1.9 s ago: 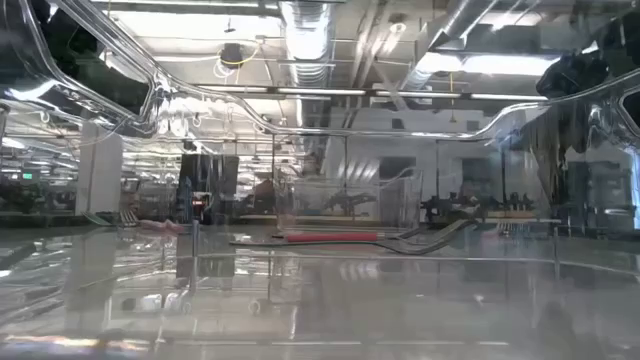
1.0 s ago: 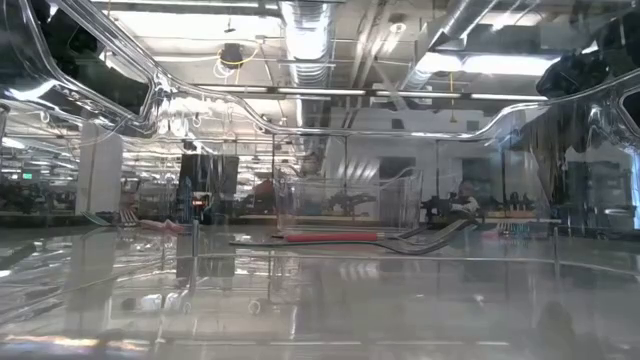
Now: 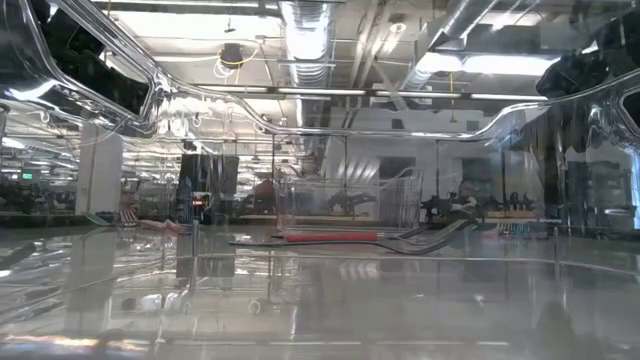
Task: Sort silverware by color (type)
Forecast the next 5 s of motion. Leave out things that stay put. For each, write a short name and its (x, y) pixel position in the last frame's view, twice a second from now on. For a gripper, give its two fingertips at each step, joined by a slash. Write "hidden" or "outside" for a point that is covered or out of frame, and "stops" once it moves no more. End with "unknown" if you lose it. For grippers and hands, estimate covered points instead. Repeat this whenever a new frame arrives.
teal fork: (519, 231) (519, 231) (519, 231) (519, 231) (519, 231) (519, 231) (519, 231) (519, 231) (519, 231) (519, 231) (503, 214)
robot's left gripper: (160, 95)/(160, 95) (160, 95)/(160, 95) (160, 92)/(160, 92) (176, 104)/(176, 104) (181, 121)/(181, 121) (219, 118)/(219, 118) (236, 105)/(236, 105) (235, 107)/(235, 107) (232, 111)/(232, 111) stops
robot's right gripper: (502, 147)/(501, 149) (502, 147)/(501, 149) (502, 147)/(501, 149) (489, 123)/(488, 125) (468, 77)/(468, 78) (509, 157)/(513, 158) (528, 214)/(533, 213) (512, 225)/(518, 225) (508, 225)/(531, 225) (522, 240)/(534, 240) (502, 218)/(504, 218)

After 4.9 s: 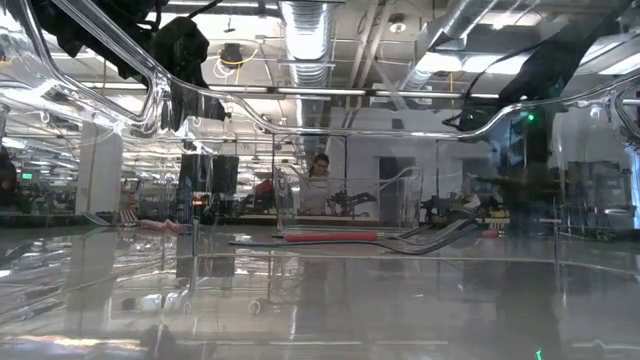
teal fork: (519, 231) (439, 146) (350, 132) (334, 180) (334, 214) (334, 223) stops
dark silver fork: (201, 227) (201, 227) (201, 227) (201, 227) (201, 227) (201, 227) (201, 227) (201, 227) (201, 227) (203, 219) (210, 176)
robot's left gripper: (230, 114)/(230, 114) (229, 114)/(229, 114) (227, 117)/(227, 117) (226, 119)/(226, 119) (220, 123)/(220, 123) (211, 137)/(211, 137) (177, 192)/(182, 189) (183, 224)/(204, 215) (181, 243)/(196, 239) (186, 241)/(186, 240) (215, 177)/(215, 177)
robot's right gripper: (512, 230)/(513, 230) (458, 149)/(459, 149) (342, 110)/(343, 110) (344, 178)/(344, 178) (347, 182)/(348, 179) (358, 77)/(362, 81) (379, 60)/(381, 67) (379, 61)/(381, 67) (391, 69)/(392, 75) (415, 78)/(410, 82) (415, 71)/(408, 76)

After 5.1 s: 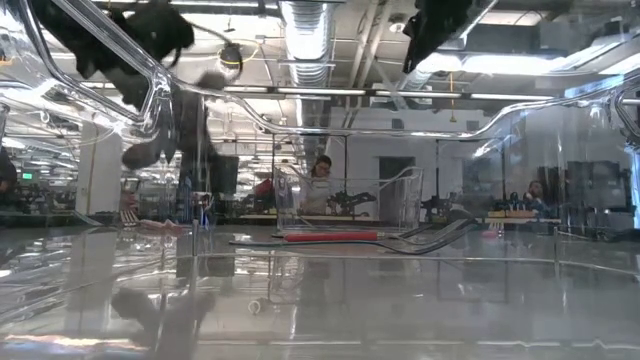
dark silver fork: (212, 168) (207, 65) (222, 13) hidden hidden hidden hidden (425, 260) stops
robot's left gripper: (222, 158)/(222, 158) (218, 56)/(218, 56) outside outside outside outside (408, 4)/outside outside (302, 37)/(292, 16) outside outside
robot's right gripper: (410, 65)/(405, 72) (371, 3)/(375, 24) outside outside outside outside outside outside outside outside outside

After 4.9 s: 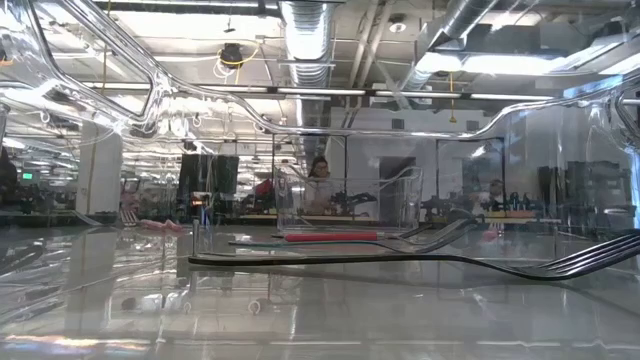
iridescent purple-blue fork: hidden hidden hidden hidden (429, 36) (376, 71) (355, 57) (371, 24) (375, 12) (348, 22) (325, 26)
robot's left gripper: outside outside outside (223, 17)/outside (271, 52)/(270, 32) (290, 74)/(295, 57) (304, 60)/(308, 44) (309, 25)/(305, 9) outside (319, 22)/(323, 9) (308, 12)/(312, 4)
robot's right gripper: outside outside outside (585, 68)/(587, 72) (429, 41)/(429, 43) (369, 83)/(369, 83) (333, 26)/(333, 29) outside outside outside (332, 1)/(334, 5)

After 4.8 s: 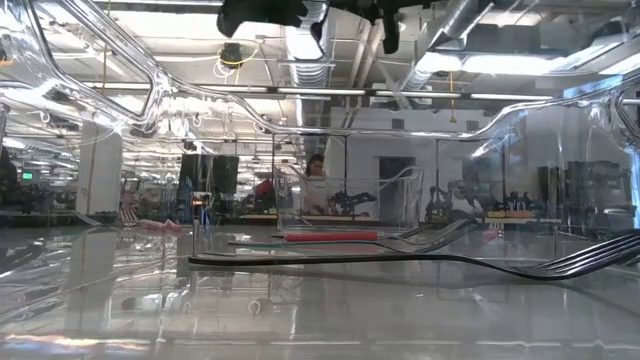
iridescent purple-blue fork: (324, 24) (328, 29) (331, 33) (331, 34) (327, 33) (324, 37) (282, 48) (227, 47) (229, 46) (263, 51) (297, 56)
robot's left gripper: (304, 19)/(308, 10) (328, 19)/(333, 11) (334, 36)/(340, 29) (330, 24)/(337, 18) (336, 23)/(341, 17) (336, 27)/(337, 27) (305, 45)/(305, 45) (222, 53)/(222, 53) (232, 48)/(232, 48) (302, 47)/(302, 47) (324, 55)/(324, 55)
robot's right gripper: outside/(328, 0) (336, 5)/(338, 8) (336, 2)/(338, 5) (330, 3)/(332, 7) outside/(332, 3) outside/(335, 2) outside/(329, 19) outside/(327, 15) (337, 8)/(339, 34) outside/(351, 21) (360, 17)/(359, 30)

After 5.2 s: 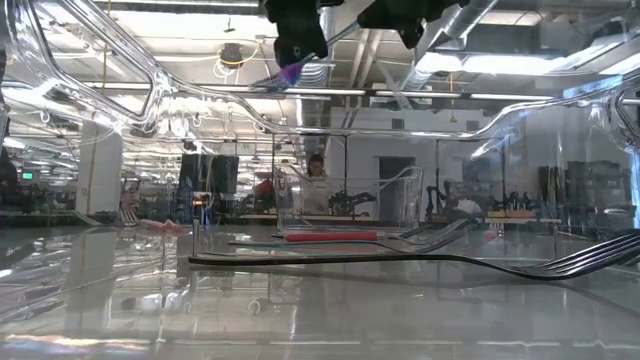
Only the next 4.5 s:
iridescent purple-blue fork: (311, 58) (318, 59) (337, 93) (339, 139) (344, 180) (349, 201) (348, 212) (346, 222) stops
robot's left gripper: (326, 54)/(326, 54) (308, 51)/(308, 43) outside outside outside outside (307, 17)/(310, 2) outside outside outside
robot's right gripper: (360, 17)/(360, 19) (360, 23)/(360, 25) (370, 71)/(370, 72) (357, 122)/(357, 122) (355, 152)/(360, 155) (381, 138)/(395, 147) (477, 120)/(490, 127) (531, 192)/(546, 191) (554, 229)/(571, 227) (558, 244)/(563, 243)

